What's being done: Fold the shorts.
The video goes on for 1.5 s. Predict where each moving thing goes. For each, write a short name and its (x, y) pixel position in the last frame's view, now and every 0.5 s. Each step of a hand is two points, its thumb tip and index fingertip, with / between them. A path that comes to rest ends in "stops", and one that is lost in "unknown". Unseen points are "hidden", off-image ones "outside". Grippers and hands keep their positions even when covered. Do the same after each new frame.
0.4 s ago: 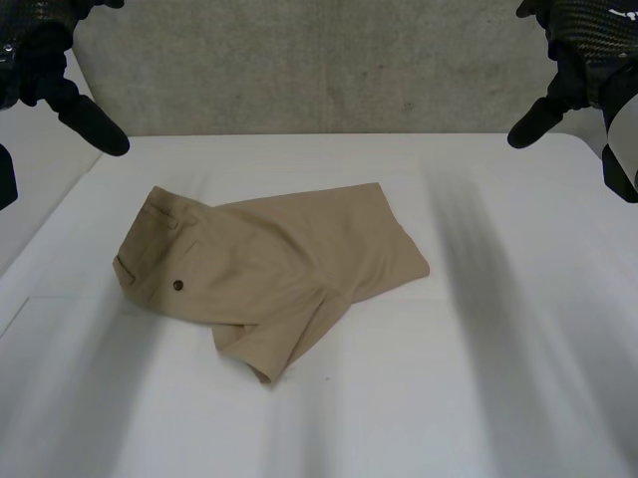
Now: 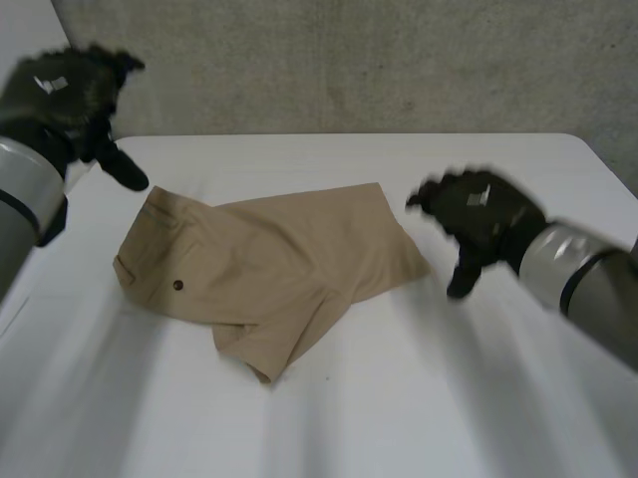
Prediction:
tan shorts: (273, 262) (275, 264) (336, 242) (343, 258)
left black robot hand: (142, 184)/(140, 66) (138, 245)/(150, 218) (425, 270)/(469, 178) (273, 246)/(301, 154)
right black robot hand: (455, 294)/(410, 204) (466, 361)/(424, 276) (542, 291)/(526, 201) (470, 279)/(443, 192)

